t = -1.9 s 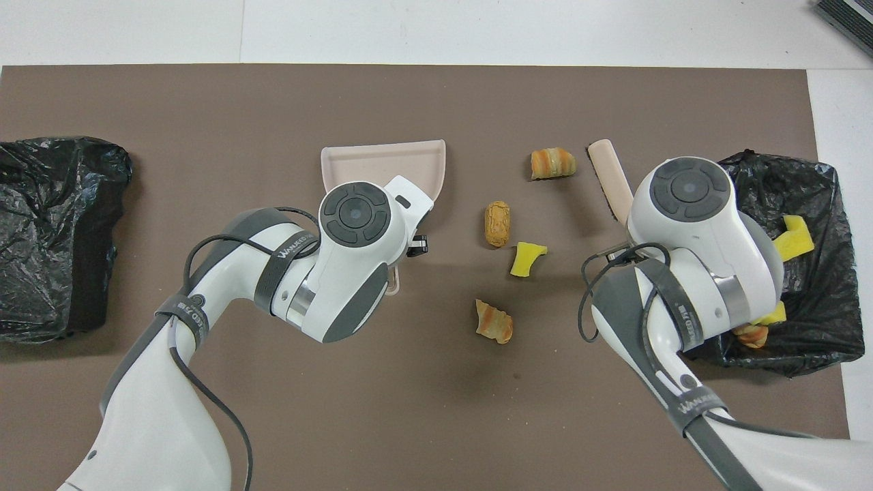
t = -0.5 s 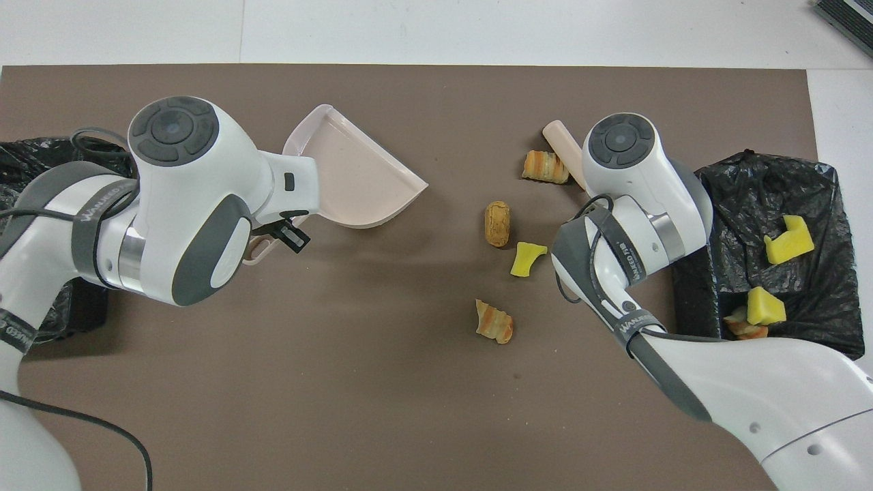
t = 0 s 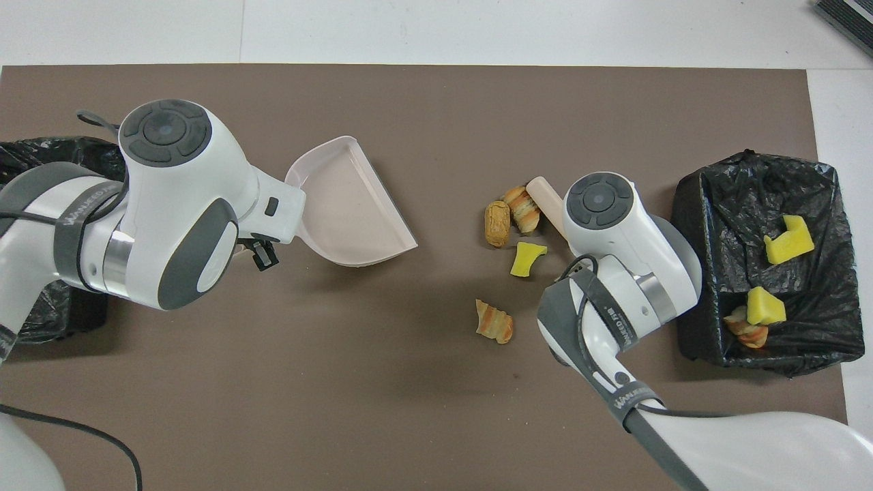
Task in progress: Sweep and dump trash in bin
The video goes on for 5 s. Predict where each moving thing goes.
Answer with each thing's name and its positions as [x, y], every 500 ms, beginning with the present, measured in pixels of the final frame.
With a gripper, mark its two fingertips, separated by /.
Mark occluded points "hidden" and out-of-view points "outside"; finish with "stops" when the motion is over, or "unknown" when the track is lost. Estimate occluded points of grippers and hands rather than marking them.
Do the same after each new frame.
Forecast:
pale pink dustpan: [336, 210] [334, 239] [327, 262] [333, 266] [342, 269] stops
beige hand brush: [580, 236] [538, 271] [587, 249] [589, 276] [564, 299] [509, 298] [436, 298] [394, 303] [426, 310] [485, 327] [531, 367]
brown nugget: [498, 224] [463, 263] [462, 263] [462, 263] [462, 263] [449, 261] [389, 244] [343, 247] [333, 252] stops
striped croissant piece: [522, 209] [480, 248] [480, 248] [480, 248] [480, 248] [468, 244] [418, 239] [378, 238] [368, 237] stops
yellow sponge scrap: [527, 258] [509, 284] [509, 284] [509, 284] [508, 284] [484, 281] [417, 281] [373, 285] stops
robot's left gripper: [263, 246]/[254, 231] [256, 262]/[252, 244] [253, 273]/[251, 256] [265, 271]/[264, 254] [271, 274]/[271, 257] [272, 278]/[272, 261] stops
robot's right gripper: [610, 265]/[599, 274] [573, 298]/[562, 307] [615, 288]/[601, 295] [604, 322]/[590, 325] [573, 342]/[559, 343] [522, 339]/[508, 339] [442, 340]/[428, 341] [386, 345]/[372, 344] [417, 349]/[402, 347] [490, 377]/[474, 375] [532, 427]/[516, 424]

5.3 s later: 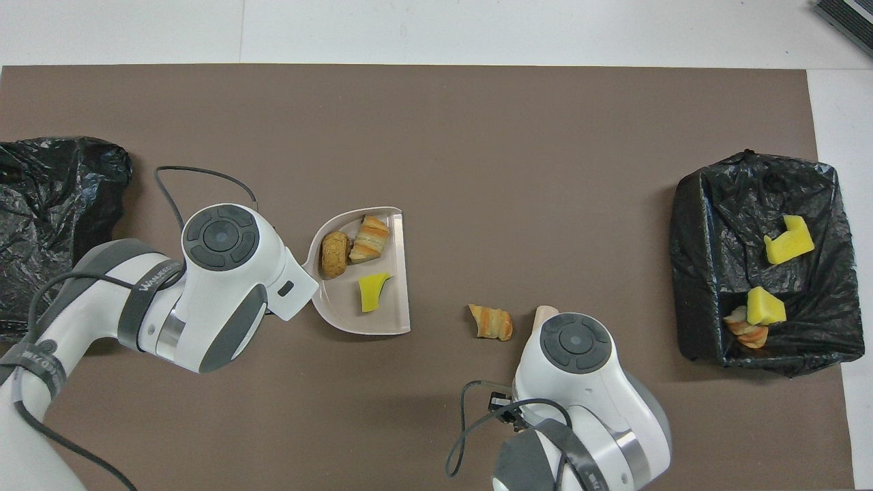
pale pink dustpan: [346, 271] [346, 271] [346, 271] [346, 271] [340, 271] [314, 263] [273, 241] [214, 220] [106, 199] [26, 189] hidden
beige hand brush: [535, 382] [497, 370] [437, 336] [396, 325] [396, 323] [411, 343] [403, 378] [397, 404] stops
brown nugget: [333, 252] [333, 252] [333, 252] [333, 252] [328, 251] [305, 243] [262, 223] [202, 203] [92, 186] hidden hidden
striped croissant piece: [368, 237] [368, 237] [368, 237] [368, 237] [364, 237] [341, 229] [299, 208] [241, 187] [135, 166] [40, 153] hidden
yellow sponge scrap: [371, 289] [371, 289] [371, 289] [368, 288] [363, 287] [338, 280] [297, 259] [240, 239] [135, 223] [41, 211] hidden
striped bacon-like pastry piece: [491, 322] [482, 318] [423, 306] [383, 301] [378, 301] [358, 294] [319, 273] [264, 252] [163, 237] [66, 228] [0, 233]
robot's left gripper: [273, 282]/[273, 265] [273, 280]/[273, 263] [273, 280]/[273, 263] [273, 279]/[273, 262] [269, 279]/[269, 262] [239, 271]/[239, 254] [201, 255]/[201, 238] [139, 231]/[138, 213] [23, 222]/[21, 202] outside outside
robot's right gripper: [534, 431]/[519, 427] [493, 418]/[480, 413] [448, 384]/[433, 382] [383, 373]/[369, 370] [404, 375]/[388, 371] [423, 407]/[406, 407] [412, 454]/[396, 456] [408, 454]/[393, 455] [432, 443]/[378, 446] [460, 390]/[398, 391] [525, 314]/[459, 319]

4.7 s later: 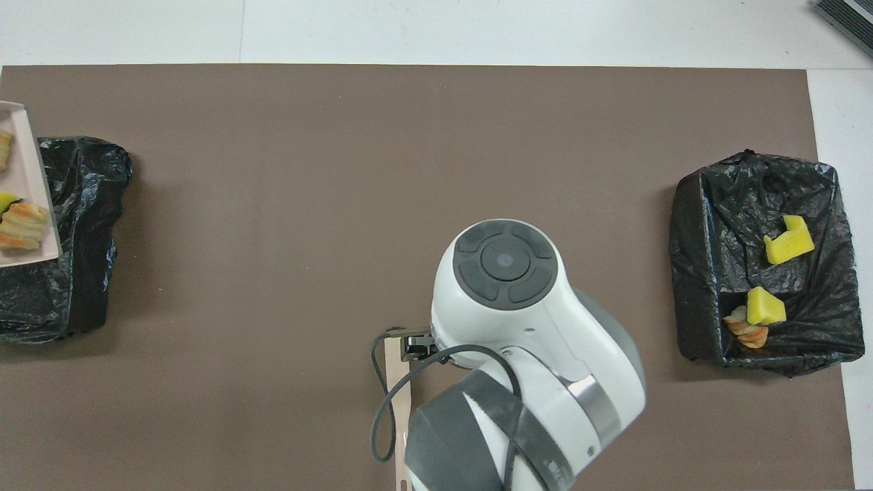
pale pink dustpan: [0, 188] hidden hidden hidden hidden [0, 184] [72, 173] [199, 162] [289, 161] [341, 165] [374, 168]
striped croissant piece: [0, 150] hidden hidden [14, 180] [19, 183] hidden hidden hidden [19, 183] stops
yellow sponge scrap: [0, 207] hidden hidden [5, 268] [3, 269] [0, 265] [0, 265] hidden hidden [0, 265] [0, 265]
striped bacon-like pastry piece: [22, 226] hidden hidden [56, 243] [56, 243] [56, 243] [56, 243] hidden hidden [56, 243] [56, 243]
robot's left gripper: outside outside outside outside outside outside outside [108, 200]/[99, 181] [220, 216]/[207, 199] [304, 229]/[287, 218] [359, 238]/[341, 234]
robot's right gripper: [493, 349]/[429, 353] [579, 279]/[513, 285] [711, 217]/[639, 228] [829, 201]/[756, 217] [848, 200]/[772, 203] [852, 229]/[775, 221] [847, 233]/[769, 223] [866, 235]/[787, 223] outside/[803, 227] stops

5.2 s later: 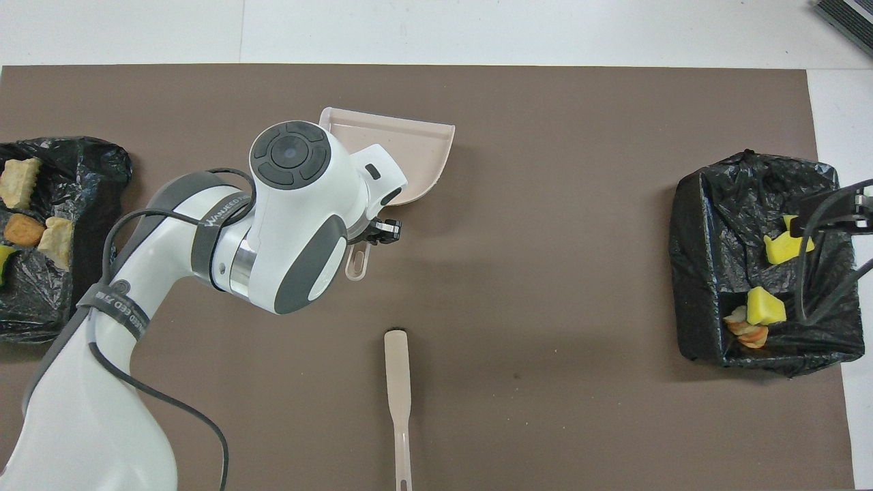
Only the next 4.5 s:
pale pink dustpan: [382, 169] [398, 185] stops
robot's left gripper: [372, 235]/[355, 233] [399, 240]/[383, 240] [406, 232]/[389, 232] [405, 233]/[389, 233] [400, 232]/[374, 233] [359, 217]/[305, 223] [264, 203]/[200, 209] [165, 244]/[88, 247] [103, 258]/[15, 260] [87, 233]/outside

